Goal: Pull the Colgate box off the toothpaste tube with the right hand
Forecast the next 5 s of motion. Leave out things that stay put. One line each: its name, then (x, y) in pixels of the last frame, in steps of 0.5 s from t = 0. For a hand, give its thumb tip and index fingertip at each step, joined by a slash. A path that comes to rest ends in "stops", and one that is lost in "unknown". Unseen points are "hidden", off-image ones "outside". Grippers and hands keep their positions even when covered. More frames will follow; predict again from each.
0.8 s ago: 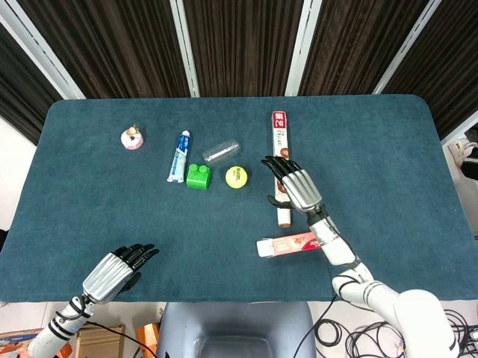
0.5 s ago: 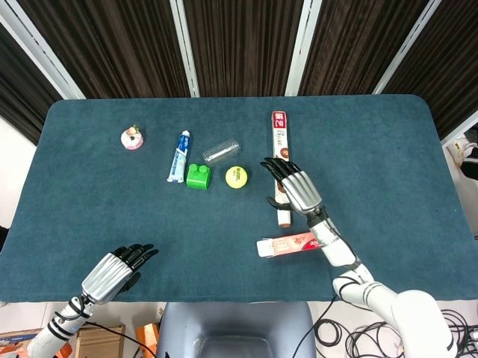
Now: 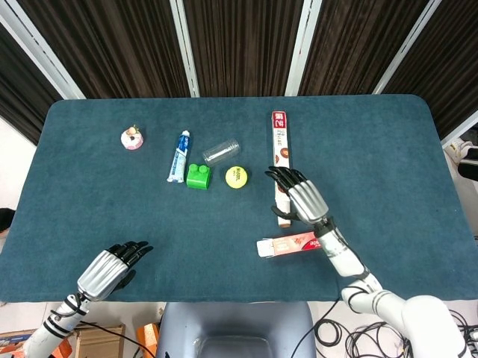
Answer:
pink Colgate box: (297, 243) (297, 243) (297, 243) (297, 243) (298, 243) (303, 238) (312, 241) (332, 239) (363, 230) (356, 230) (341, 231)
left robot hand: (134, 271)/(153, 248) (114, 259)/(127, 232) (105, 253)/(116, 226) (107, 254)/(118, 227) (110, 256)/(123, 229) (112, 258)/(126, 231) (113, 258)/(127, 232) (114, 259)/(128, 233) stops
right robot hand: (272, 207)/(265, 172) (304, 232)/(297, 196) (318, 247)/(310, 215) (314, 252)/(304, 226) (312, 252)/(304, 230) (317, 249)/(310, 227) (327, 250)/(316, 230) (338, 250)/(328, 237) (374, 244)/(363, 227) (374, 245)/(364, 222) (355, 242)/(349, 218)

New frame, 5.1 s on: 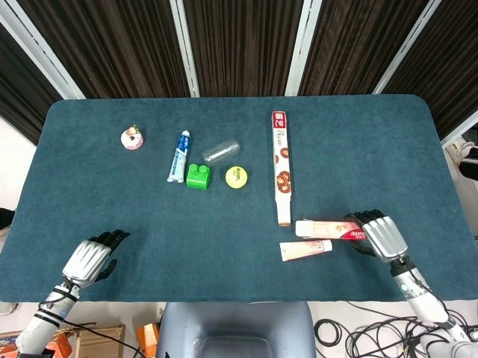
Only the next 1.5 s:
left robot hand: (116, 260)/(130, 234) (114, 259)/(129, 233) (109, 258)/(122, 231) (102, 258)/(114, 229)
right robot hand: (351, 242)/(345, 217) (354, 240)/(348, 209) (367, 248)/(370, 210) (383, 260)/(399, 221)

